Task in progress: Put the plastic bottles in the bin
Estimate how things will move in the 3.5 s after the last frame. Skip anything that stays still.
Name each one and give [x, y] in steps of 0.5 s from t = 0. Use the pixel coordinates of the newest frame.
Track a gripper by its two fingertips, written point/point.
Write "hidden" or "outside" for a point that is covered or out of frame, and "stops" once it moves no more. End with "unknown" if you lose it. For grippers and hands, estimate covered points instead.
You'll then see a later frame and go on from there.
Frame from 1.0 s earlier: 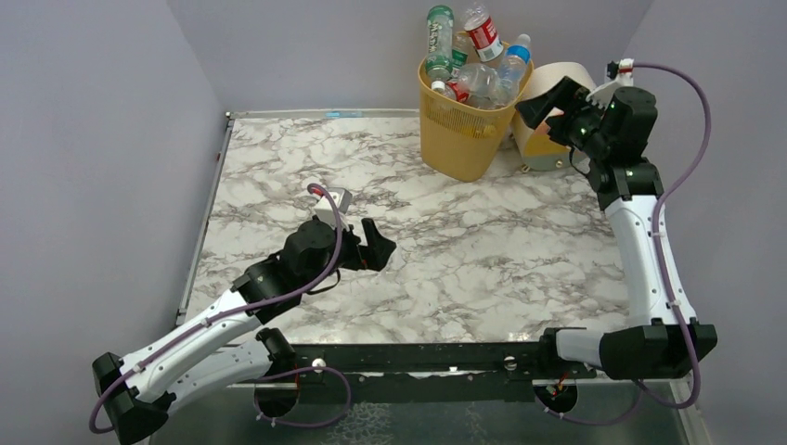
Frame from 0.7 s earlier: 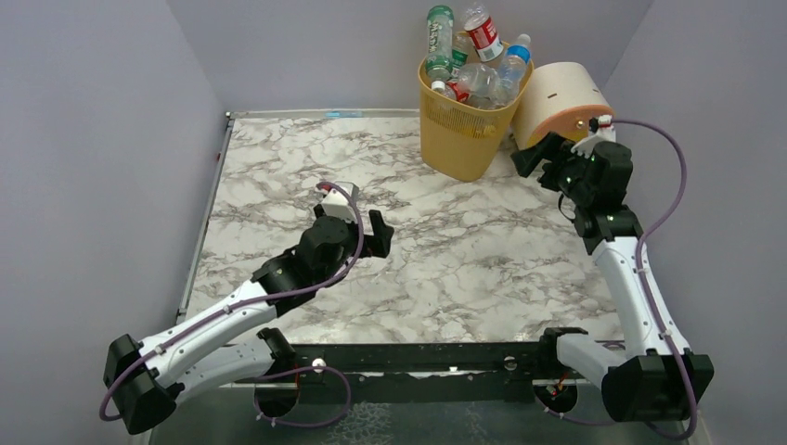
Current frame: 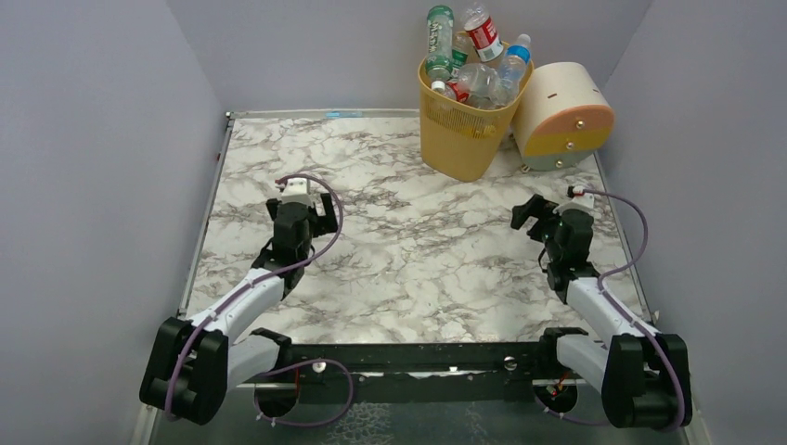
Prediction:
left gripper: [271, 200]/[326, 194] [267, 200]/[322, 197] [263, 200]/[318, 199] [258, 203]/[314, 203] [250, 214]/[307, 213] [257, 212]/[312, 212] [264, 203]/[318, 210] [264, 203]/[318, 210]
right gripper: [513, 221]/[535, 195] [510, 222]/[529, 195] [508, 222]/[523, 195] [504, 224]/[515, 197] [496, 229]/[502, 204] stops

